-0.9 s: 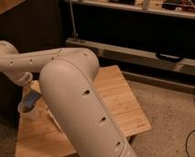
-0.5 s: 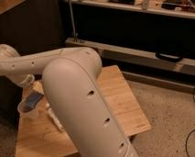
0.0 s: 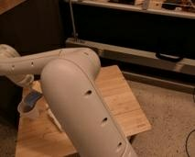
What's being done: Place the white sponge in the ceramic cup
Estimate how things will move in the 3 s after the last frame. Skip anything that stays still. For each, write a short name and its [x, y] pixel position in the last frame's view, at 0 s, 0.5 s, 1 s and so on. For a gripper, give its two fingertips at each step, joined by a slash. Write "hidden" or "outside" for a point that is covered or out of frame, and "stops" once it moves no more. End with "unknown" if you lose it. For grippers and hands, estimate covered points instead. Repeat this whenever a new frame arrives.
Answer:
blue sponge: [32, 99] [30, 98] [26, 98] [26, 103] [27, 103] [26, 101] [28, 103]
robot's right gripper: [35, 91]/[34, 91] [32, 90]/[31, 90] [29, 91]/[28, 91] [27, 94]/[25, 94] [35, 96]/[23, 93] [39, 95]/[19, 91] [39, 95]/[18, 90]

